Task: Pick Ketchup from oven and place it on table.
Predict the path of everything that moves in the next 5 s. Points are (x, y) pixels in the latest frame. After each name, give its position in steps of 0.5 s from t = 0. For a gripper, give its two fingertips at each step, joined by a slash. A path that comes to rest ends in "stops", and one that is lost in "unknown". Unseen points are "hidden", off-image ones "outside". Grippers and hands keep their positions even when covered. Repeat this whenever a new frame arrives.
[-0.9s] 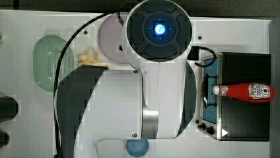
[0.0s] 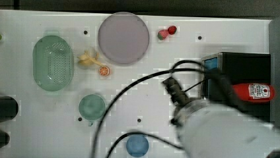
red ketchup bottle: (246, 92) (246, 92) (246, 92) (247, 94) (247, 94) (249, 92) (254, 89) hidden hidden hidden hidden
gripper: (190, 120)/(172, 89) (237, 109)/(231, 80) (258, 109)/(257, 83) (255, 108)/(255, 86) (252, 106)/(254, 85) (253, 101)/(256, 84) (257, 98)/(260, 82) (266, 87)/(266, 67) (229, 76)/(221, 53) (152, 77)/(140, 62) (133, 87)/(122, 76)

